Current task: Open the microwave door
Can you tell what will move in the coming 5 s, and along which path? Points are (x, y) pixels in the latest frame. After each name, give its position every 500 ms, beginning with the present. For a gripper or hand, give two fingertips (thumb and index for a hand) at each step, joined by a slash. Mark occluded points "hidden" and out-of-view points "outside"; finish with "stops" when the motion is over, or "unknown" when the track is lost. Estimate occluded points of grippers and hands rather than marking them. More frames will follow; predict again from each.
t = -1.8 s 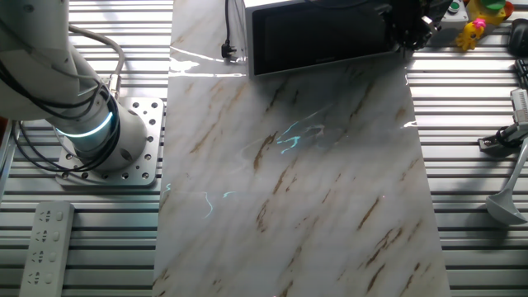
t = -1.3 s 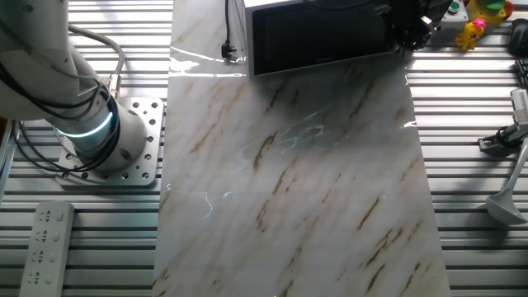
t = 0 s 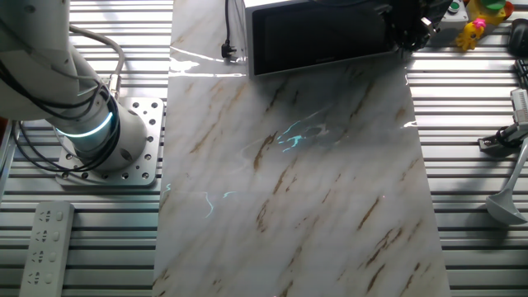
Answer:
gripper: (403, 56)/(403, 56) (407, 55)/(407, 55) (409, 55)/(409, 55) (411, 54)/(411, 54) (411, 54)/(411, 54) (413, 71)/(413, 71) (420, 88)/(420, 88) (421, 111)/(421, 111) (416, 113)/(416, 113) (407, 92)/(407, 92) (410, 110)/(410, 110)

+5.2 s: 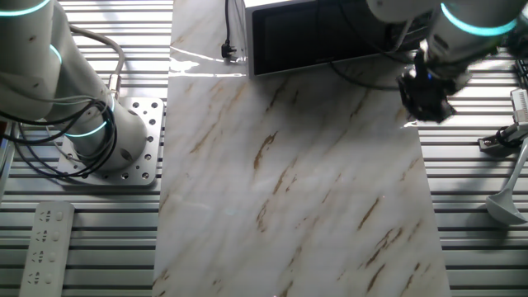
human hand: outside outside outside outside outside outside outside outside (431, 48)/(434, 33) (425, 49)/(429, 35) (416, 52)/(421, 38)
gripper: (411, 120)/(411, 120) (409, 114)/(409, 114) (409, 112)/(409, 112) (407, 97)/(407, 97) (402, 86)/(406, 92) (407, 111)/(407, 111) (406, 113)/(406, 113) (407, 109)/(407, 109) (407, 112)/(407, 112) (405, 109)/(405, 109) (396, 106)/(396, 106)

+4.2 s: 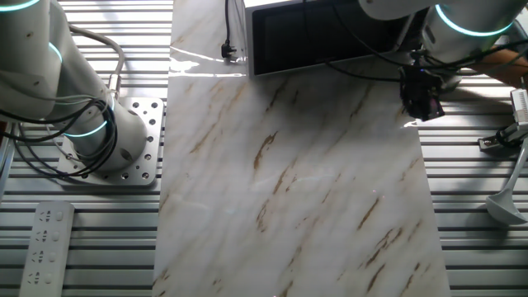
microwave with black door: (340, 30) (335, 29) (330, 29) (326, 29) stops
human hand: (431, 48)/(434, 33) (422, 50)/(426, 36) (412, 53)/(418, 39) (405, 54)/(412, 42) outside outside outside outside outside outside outside
gripper: (406, 111)/(406, 111) (403, 107)/(403, 107) (394, 105)/(394, 105) (392, 102)/(392, 102) (391, 93)/(392, 94) (388, 87)/(393, 94) (390, 88)/(392, 92) (389, 100)/(389, 100) stops

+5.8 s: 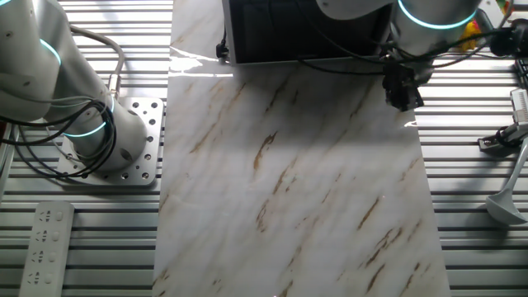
gripper: (391, 101)/(391, 101) (391, 100)/(391, 100) (387, 84)/(387, 85) (372, 71)/(375, 79) (373, 71)/(375, 79) (373, 71)/(376, 79) (372, 70)/(374, 77) (366, 69)/(368, 77) (364, 63)/(368, 79) (364, 58)/(368, 74) (366, 55)/(370, 71)

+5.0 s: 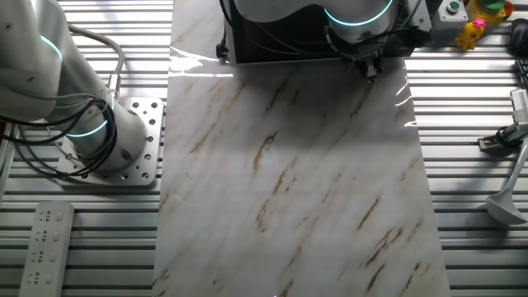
gripper: (366, 55)/(370, 71) (371, 50)/(375, 66) (372, 47)/(376, 63) (372, 51)/(375, 61) (373, 51)/(375, 59) (372, 53)/(375, 61) (370, 50)/(372, 58) (369, 44)/(371, 52) (370, 41)/(372, 48) (371, 42)/(373, 50) (374, 39)/(376, 47)

